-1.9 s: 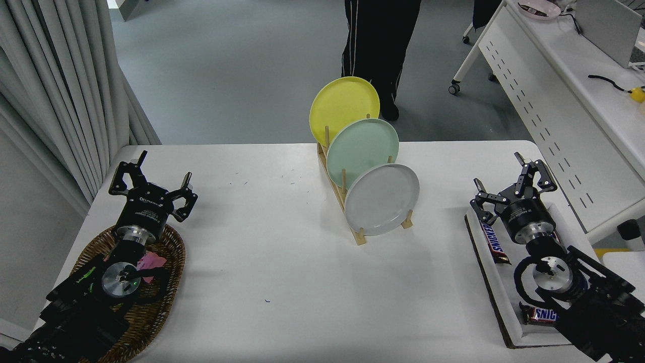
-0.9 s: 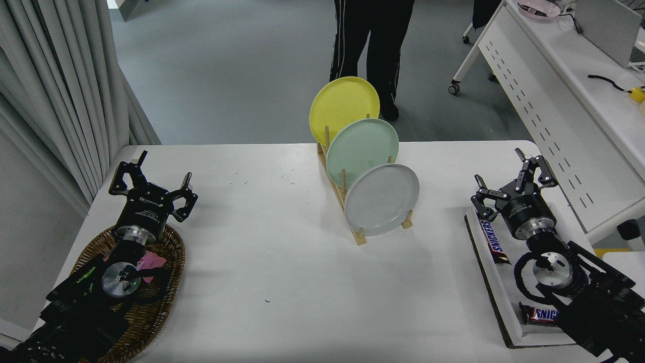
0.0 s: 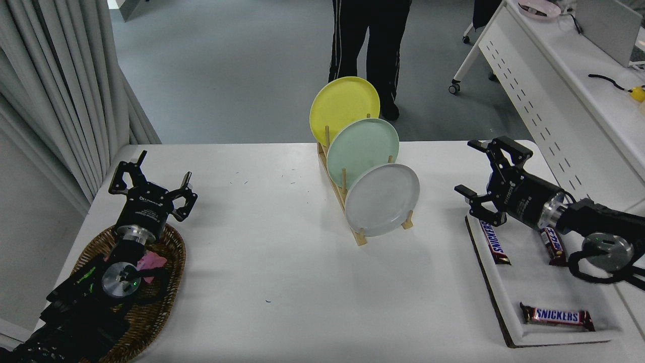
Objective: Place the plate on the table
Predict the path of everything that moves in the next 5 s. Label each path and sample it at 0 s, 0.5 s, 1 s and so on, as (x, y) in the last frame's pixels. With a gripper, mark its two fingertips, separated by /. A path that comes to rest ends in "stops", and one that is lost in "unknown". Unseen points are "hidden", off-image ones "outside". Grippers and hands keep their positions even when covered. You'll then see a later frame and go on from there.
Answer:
robot's right gripper: (474, 140)/(460, 180) (449, 144)/(444, 187) (420, 142)/(420, 185) (401, 140)/(400, 181) (388, 133)/(387, 174) (385, 134)/(385, 173) (391, 137)/(392, 171) (385, 142)/(386, 169) (384, 150)/(385, 169) (384, 152)/(384, 166) (384, 156)/(384, 164)

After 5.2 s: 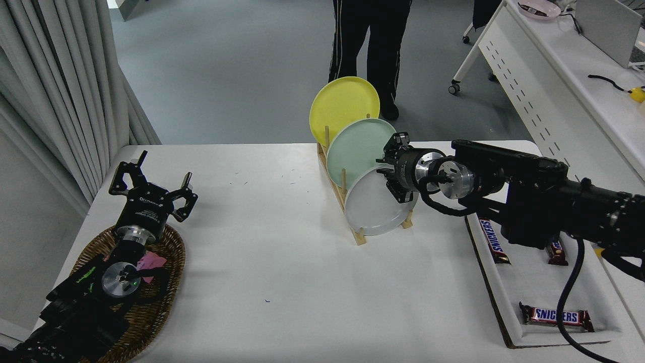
grey plate: (382, 200) (381, 200) (376, 200) (379, 192) (376, 164) (350, 158) (331, 167) (306, 217) (326, 269) (345, 300) (344, 310)
robot's right gripper: (384, 156)/(384, 165) (381, 158)/(381, 163) (381, 159)/(381, 159) (383, 149)/(383, 149) (387, 117)/(387, 117) (363, 105)/(363, 105) (353, 109)/(353, 109) (327, 159)/(327, 159) (352, 228)/(352, 228) (379, 266)/(379, 266) (371, 278)/(371, 278)

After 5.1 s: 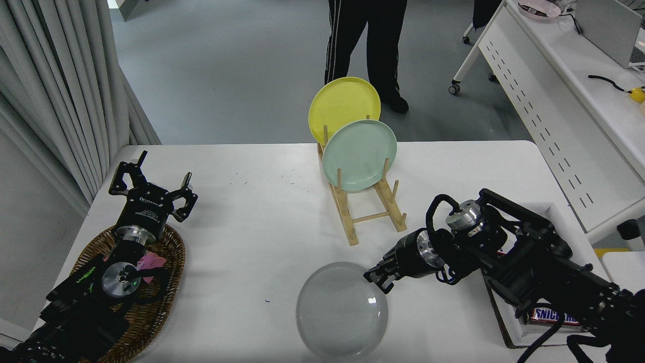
robot's right gripper: (371, 279)/(371, 279) (372, 276)/(372, 276) (378, 273)/(373, 279) (388, 259)/(367, 286) (341, 213)/(325, 249) (324, 154)/(304, 195) (425, 84)/(384, 112) (523, 128)/(475, 146) (555, 159)/(506, 175) (547, 166)/(501, 183) unknown

